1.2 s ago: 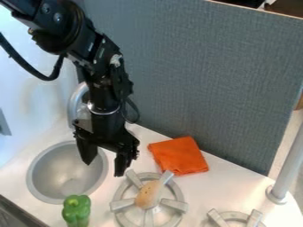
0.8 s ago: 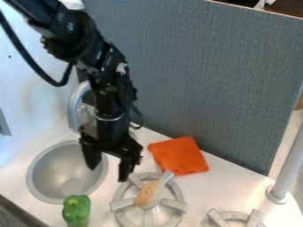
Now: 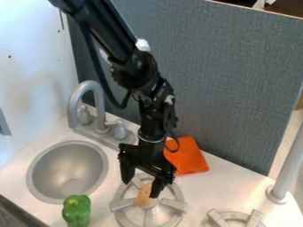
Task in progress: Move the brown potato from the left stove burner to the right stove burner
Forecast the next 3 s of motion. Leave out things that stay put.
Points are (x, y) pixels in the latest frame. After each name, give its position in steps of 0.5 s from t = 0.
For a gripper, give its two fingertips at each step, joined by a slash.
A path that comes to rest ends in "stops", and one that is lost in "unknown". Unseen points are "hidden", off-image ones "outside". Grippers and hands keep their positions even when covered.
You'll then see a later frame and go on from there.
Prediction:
brown potato: (148, 194) (148, 194) (148, 195) (151, 184) (201, 195) (235, 220) hidden
black robot gripper: (126, 183)/(153, 198) (133, 192)/(160, 204) (136, 197)/(158, 208) (139, 187)/(159, 197) (188, 199)/(208, 210) (219, 222)/(241, 225) outside

